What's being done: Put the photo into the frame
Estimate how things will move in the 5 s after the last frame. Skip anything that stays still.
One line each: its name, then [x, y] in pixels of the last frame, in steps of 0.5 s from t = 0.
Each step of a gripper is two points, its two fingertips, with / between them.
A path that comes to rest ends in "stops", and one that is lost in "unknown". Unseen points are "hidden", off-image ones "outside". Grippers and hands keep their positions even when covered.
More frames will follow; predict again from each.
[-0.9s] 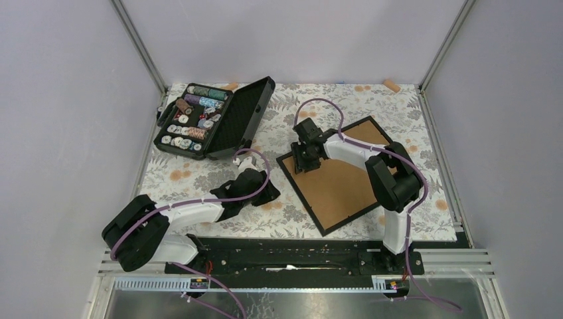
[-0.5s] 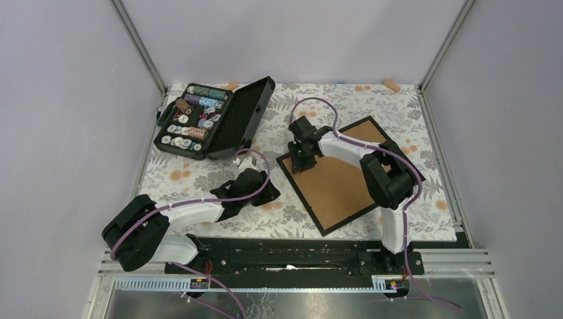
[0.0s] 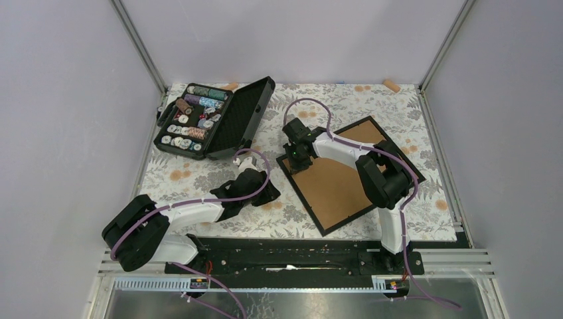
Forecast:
black picture frame with cat photo: [349, 173] [349, 173] [349, 173] [349, 173] [349, 173] [349, 173] [349, 173] [349, 173] [349, 173] [340, 168] [333, 171]
robot's left gripper: [271, 195]/[279, 192] [271, 196]/[279, 193] [271, 196]/[279, 193] [271, 196]/[279, 193] [272, 193]/[280, 190] [266, 191]/[277, 188] [274, 190]/[290, 194] [275, 181]/[291, 192] [281, 181]/[297, 194] [300, 186]/[318, 198] [333, 195]/[353, 215]
robot's right gripper: [292, 173]/[294, 173] [291, 173]/[295, 173] [291, 173]/[294, 173] [291, 174]/[294, 173] [293, 173]/[294, 172] [298, 158]/[322, 153] [357, 164]/[380, 175] [393, 176]/[410, 194] [385, 188]/[393, 198] [382, 189]/[382, 189] [379, 191]/[379, 191]

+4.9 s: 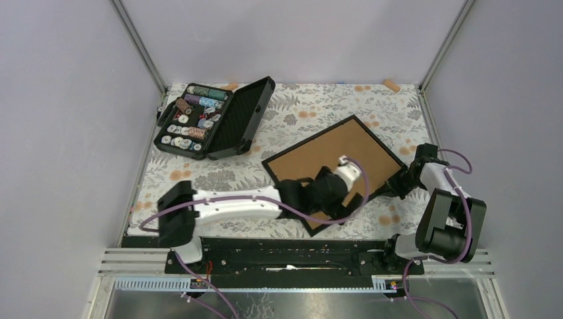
black picture frame with cat photo: [334, 172] [326, 165] [326, 165] [326, 165] [326, 166] [326, 167] [328, 167] [330, 160] [390, 140] [339, 137] [357, 149]
robot's left gripper: [329, 192]/[350, 210] [337, 198]/[348, 219] [322, 188]/[339, 211] [322, 187]/[340, 208] [326, 191]/[344, 210] [331, 194]/[344, 214] [331, 186]/[336, 197] [343, 178]/[343, 181] [376, 150]/[379, 154] [319, 122]/[323, 121] [332, 139]/[335, 138]
robot's right gripper: [379, 192]/[379, 192] [380, 186]/[380, 186] [372, 180]/[379, 189] [362, 183]/[367, 189] [365, 187]/[365, 187] [366, 189]/[366, 189] [366, 187]/[366, 187] [376, 149]/[393, 167] [413, 92]/[438, 108] [408, 99]/[431, 116] [394, 111]/[416, 128]

